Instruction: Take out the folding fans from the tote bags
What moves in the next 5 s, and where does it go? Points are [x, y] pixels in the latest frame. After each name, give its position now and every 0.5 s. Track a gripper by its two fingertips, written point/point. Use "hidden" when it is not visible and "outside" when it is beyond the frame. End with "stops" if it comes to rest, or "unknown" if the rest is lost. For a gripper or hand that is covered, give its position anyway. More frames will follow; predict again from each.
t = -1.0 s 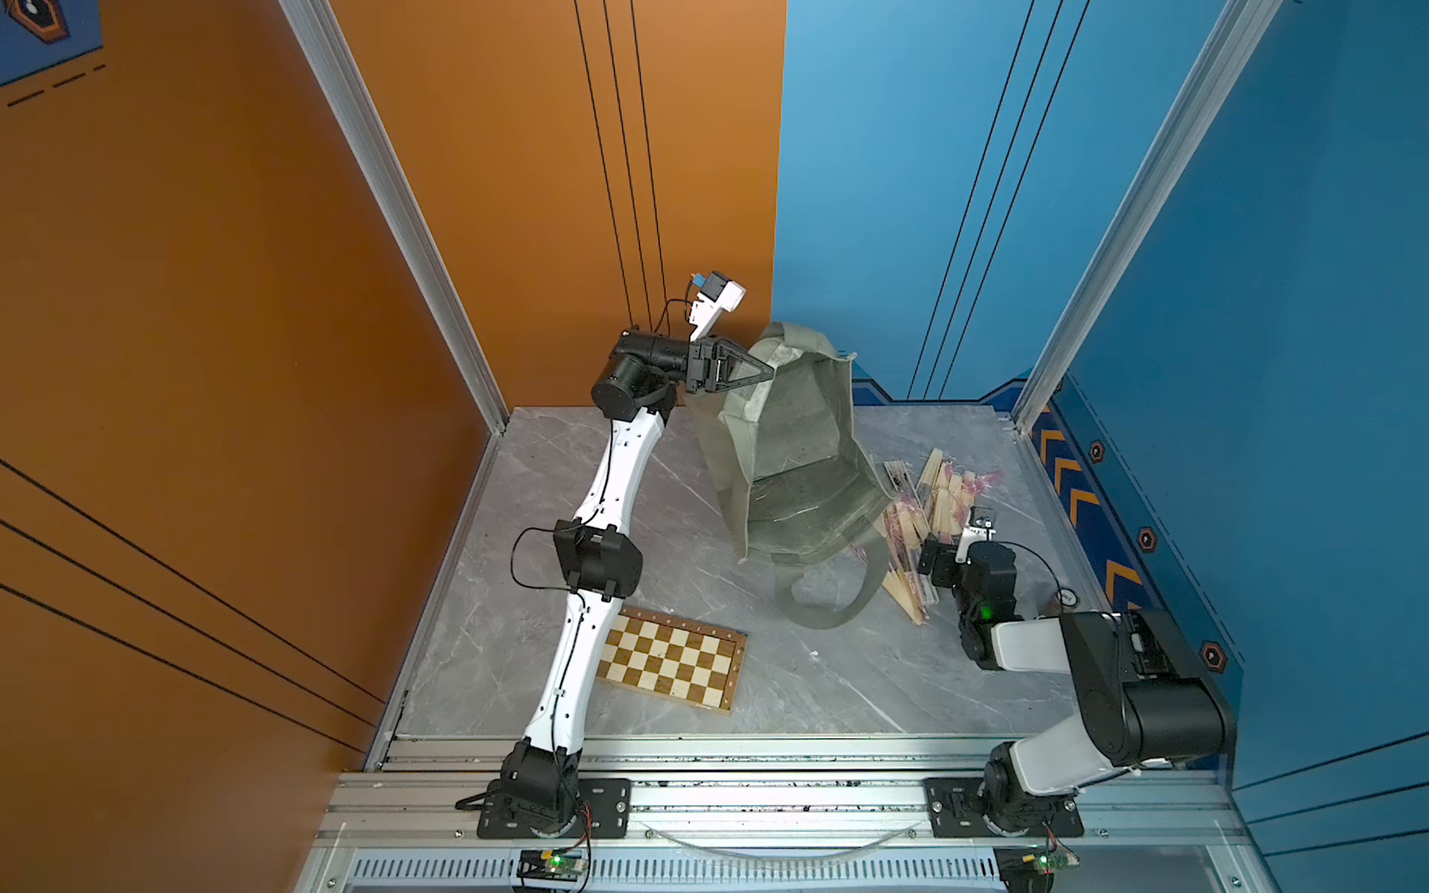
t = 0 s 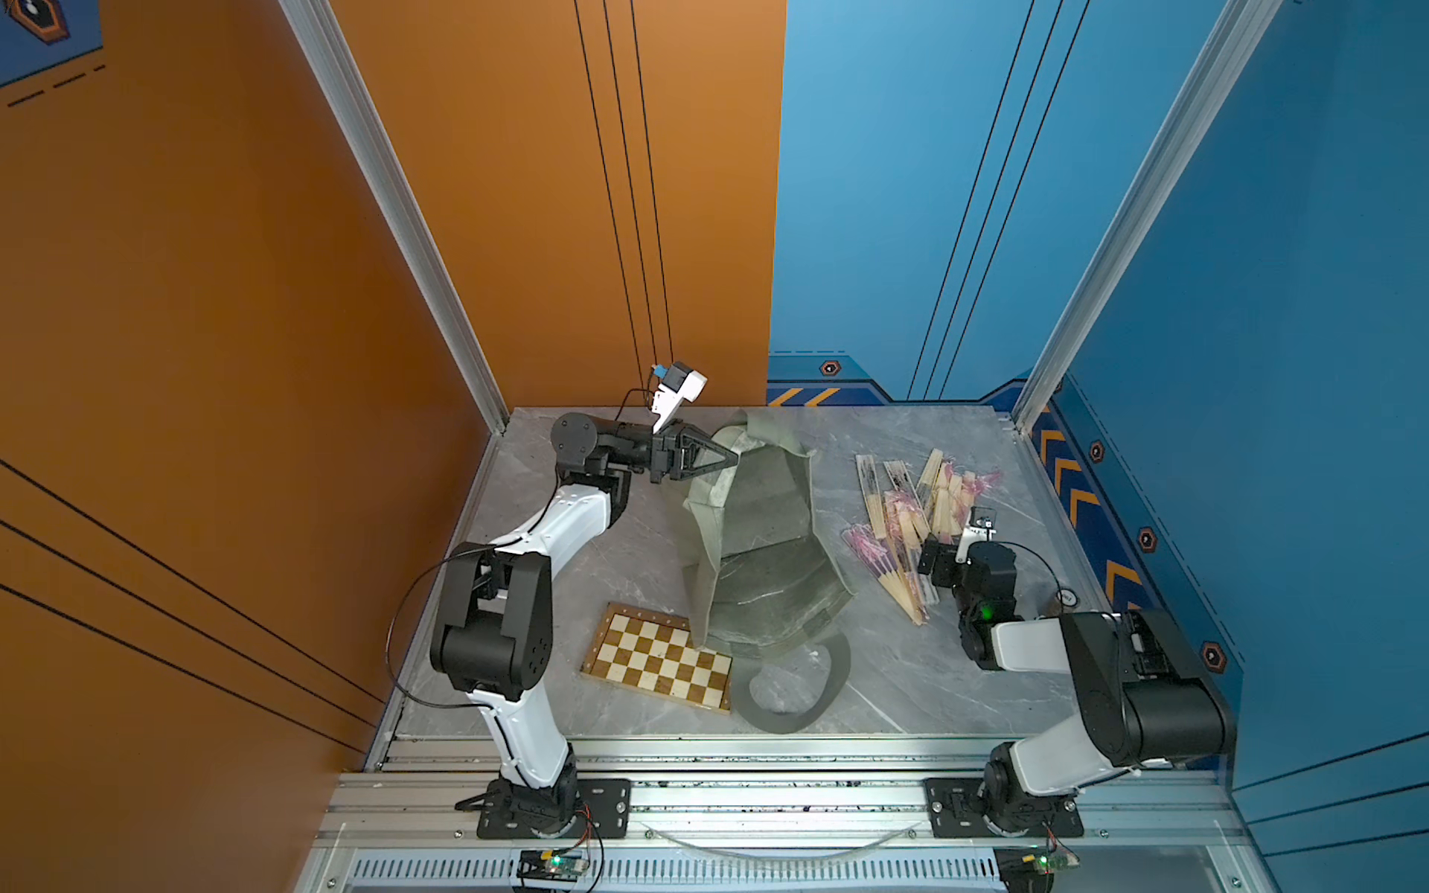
olive green tote bag: [759, 551] [750, 557] [735, 531] [698, 498] [639, 487] [634, 489] [632, 489] [627, 487] [624, 487] [616, 481] [611, 478]
robot's left gripper: [736, 459]/[735, 460] [708, 481]/[708, 483] [682, 489]/[683, 492] [661, 484]/[662, 486] [622, 511]/[624, 512] [630, 531]/[632, 532] [625, 533]/[628, 534] [617, 529]/[618, 530] [617, 529]/[620, 531] [616, 533]/[624, 535] [592, 534]/[621, 538]

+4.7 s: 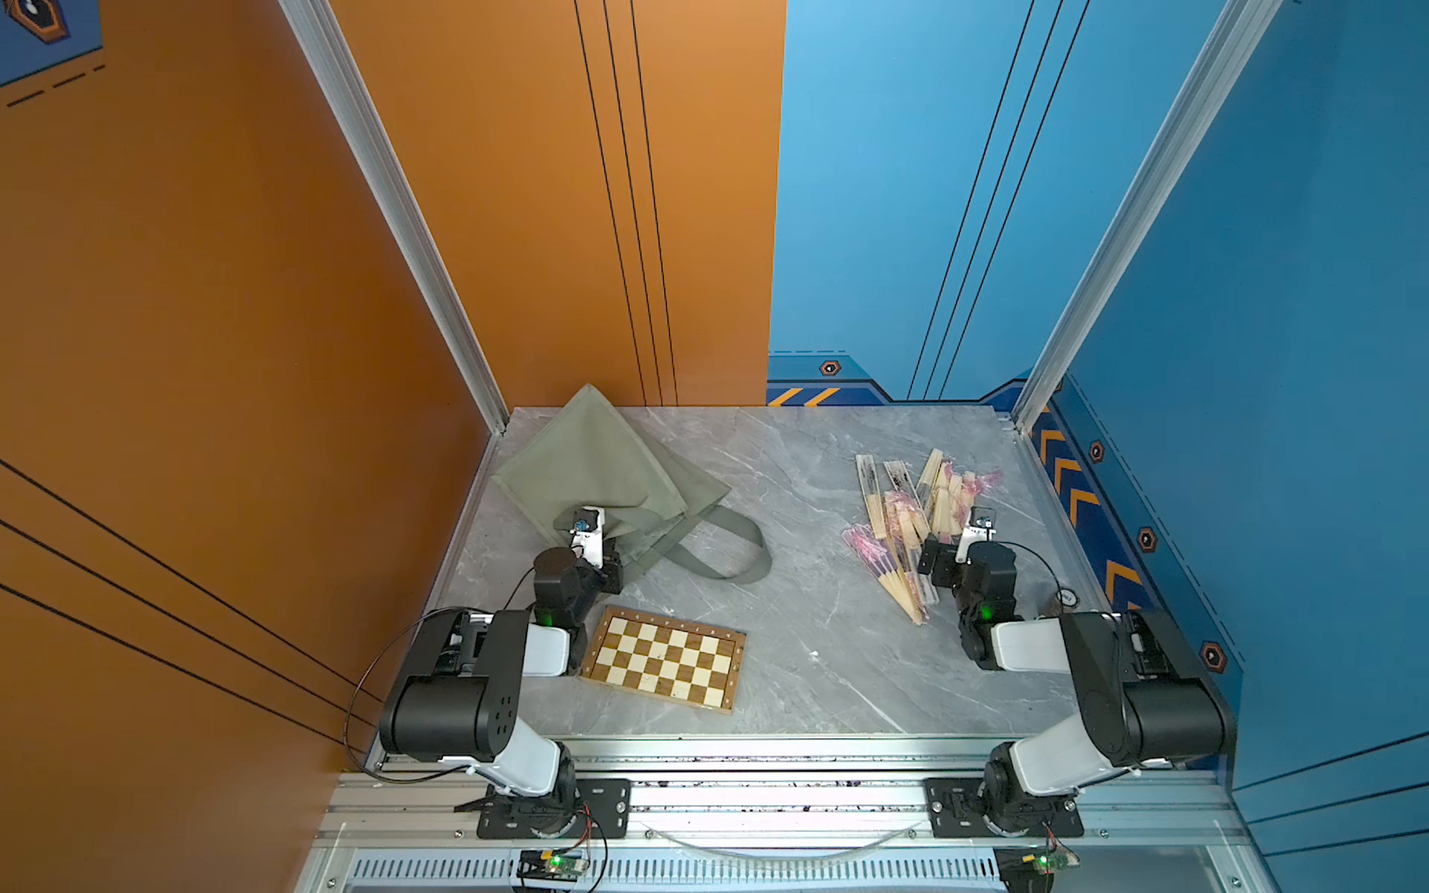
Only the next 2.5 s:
robot's left gripper: [608, 538]/[615, 539] [582, 530]/[632, 538] [581, 530]/[632, 538] [571, 531]/[624, 534] stops

